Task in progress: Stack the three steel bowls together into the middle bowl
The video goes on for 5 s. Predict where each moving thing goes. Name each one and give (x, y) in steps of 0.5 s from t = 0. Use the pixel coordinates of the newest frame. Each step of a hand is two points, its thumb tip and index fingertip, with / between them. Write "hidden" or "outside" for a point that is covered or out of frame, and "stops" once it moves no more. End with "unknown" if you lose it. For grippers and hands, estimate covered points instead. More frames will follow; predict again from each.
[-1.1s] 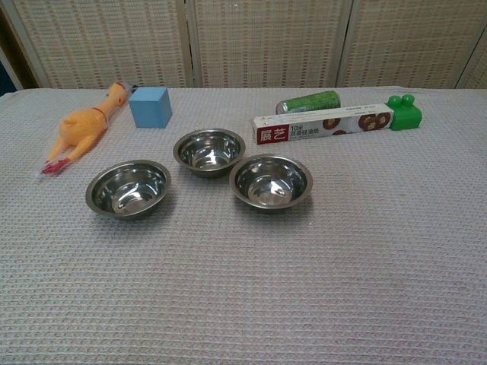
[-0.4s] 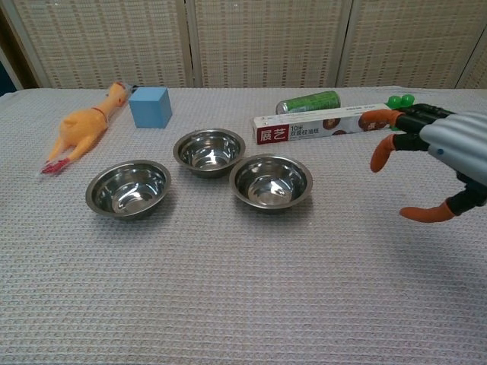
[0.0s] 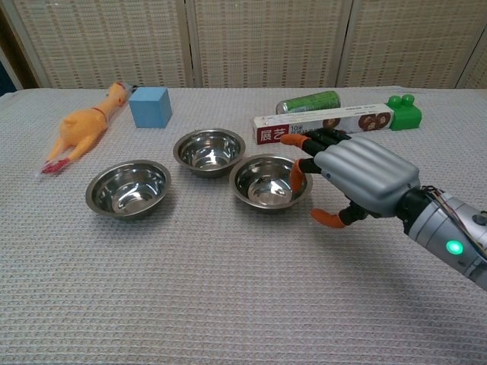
steel bowl: (271, 183) (271, 183) (258, 140) (231, 125) (216, 141) (205, 152) stops
steel bowl: (129, 190) (129, 190) (129, 190) (129, 190) (129, 190) (129, 190) (129, 190) (129, 190) (144, 176) (177, 128) (204, 139)
left robot hand: outside outside outside outside outside outside (51, 284)/(98, 211) (101, 240)/(129, 196) (122, 193)/(125, 187) (152, 137)/(155, 131) (178, 146)/(186, 130)
right robot hand: (313, 213)/(295, 189) (284, 214)/(281, 203) (266, 177)/(268, 171) (236, 157)/(236, 149) (235, 156)/(228, 127) (262, 141)/(245, 64) outside outside outside outside outside

